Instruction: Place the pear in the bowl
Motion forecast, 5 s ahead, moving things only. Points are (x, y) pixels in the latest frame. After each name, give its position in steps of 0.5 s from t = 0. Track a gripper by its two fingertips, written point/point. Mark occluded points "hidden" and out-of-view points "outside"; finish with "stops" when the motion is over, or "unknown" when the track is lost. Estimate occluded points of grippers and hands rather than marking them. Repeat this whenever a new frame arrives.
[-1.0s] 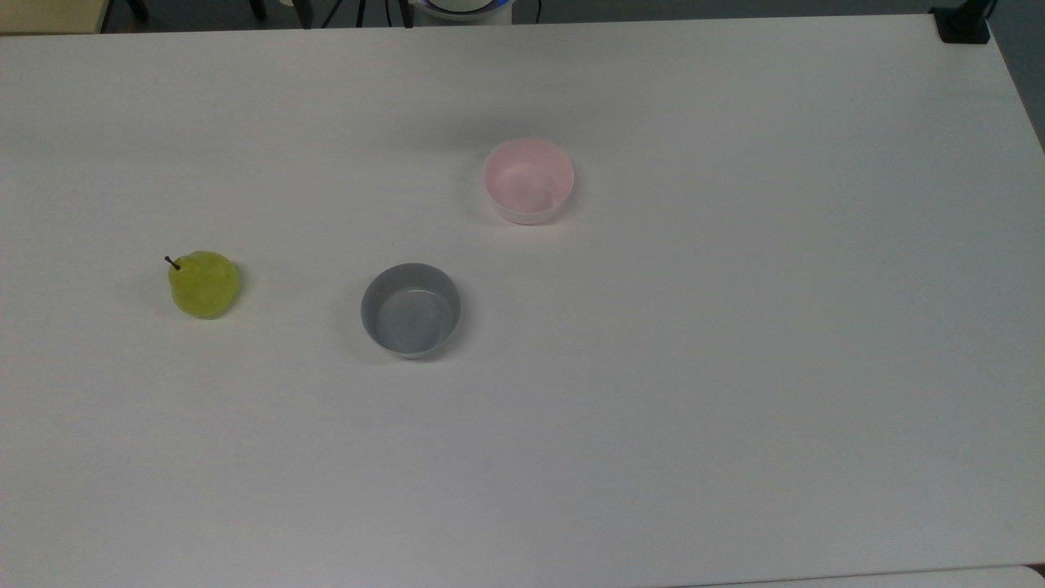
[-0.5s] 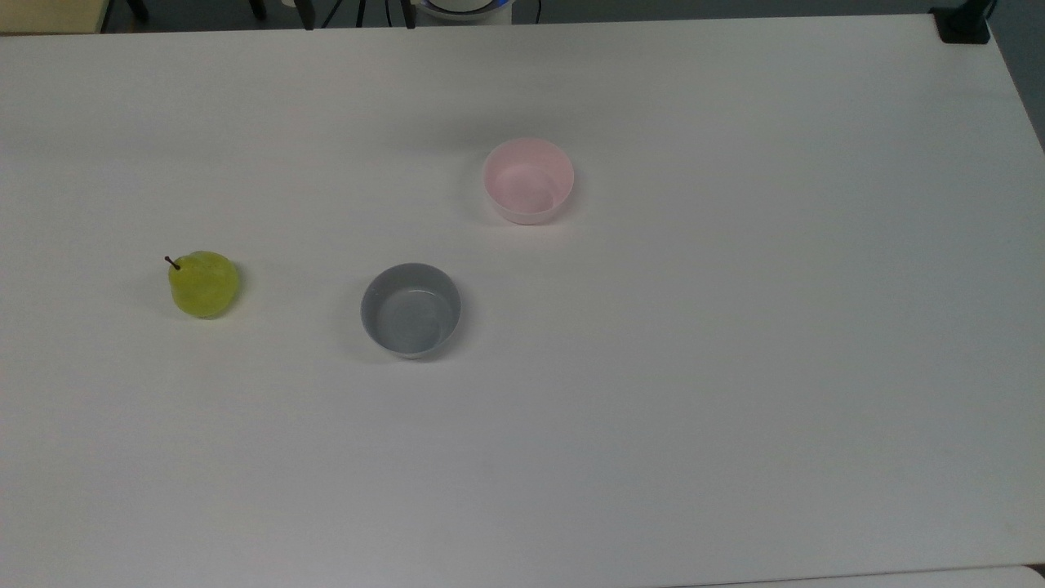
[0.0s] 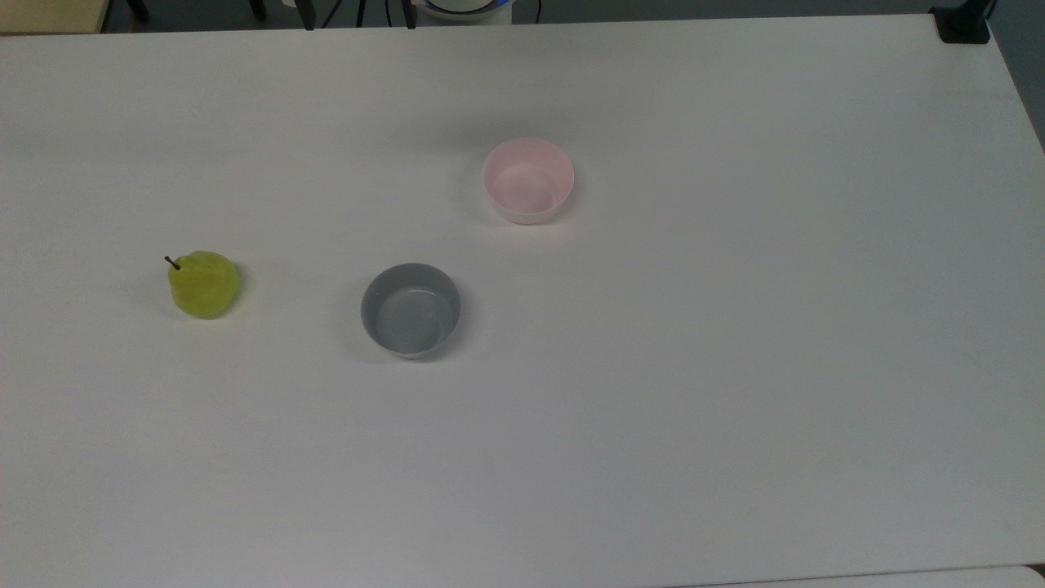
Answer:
green pear: (204, 284) (204, 284) (204, 284) (204, 284) (204, 284) (204, 284) (204, 284) (198, 286) (198, 285) (199, 275) (233, 229)
gripper: (316, 24)/(407, 23) (316, 21)/(407, 17) (278, 20)/(369, 3) (178, 79)/(270, 71) (146, 191)/(232, 188) (142, 243)/(224, 246) (146, 271)/(225, 276) (163, 283)/(218, 287) (167, 285)/(211, 288) (168, 275)/(209, 278) (191, 233)/(234, 234)

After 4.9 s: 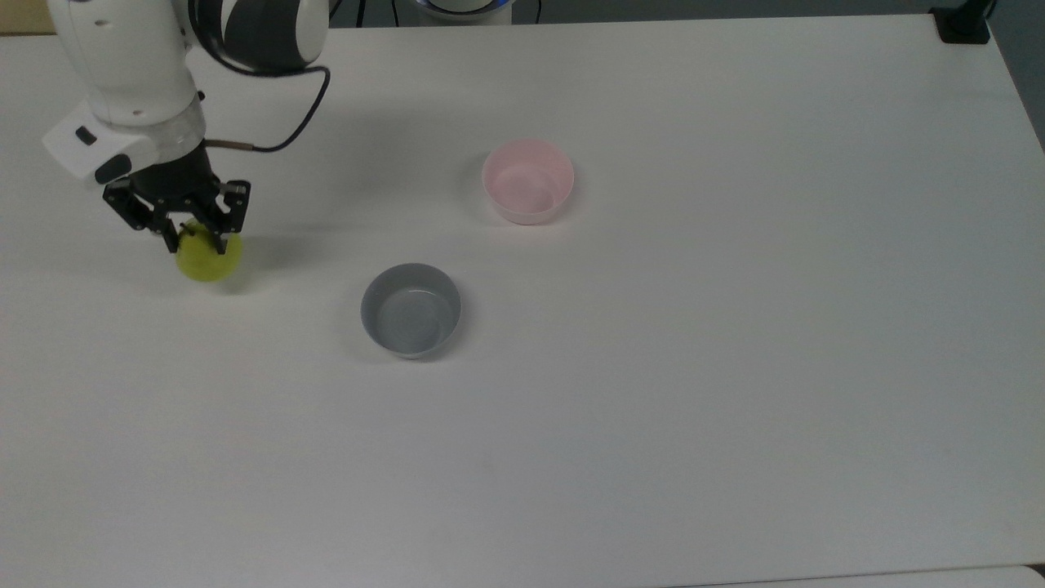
green pear: (207, 248) (325, 158) (440, 87) (517, 129) (532, 162) (532, 174) (532, 183) stops
gripper: (178, 249)/(219, 251) (295, 156)/(339, 150) (420, 85)/(463, 75) (502, 133)/(541, 126) (518, 170)/(556, 164) (527, 190)/(563, 184) (522, 197)/(556, 190) (501, 195)/(567, 184) (474, 155)/(551, 148) (381, 76)/(467, 78) (308, 46)/(399, 45)

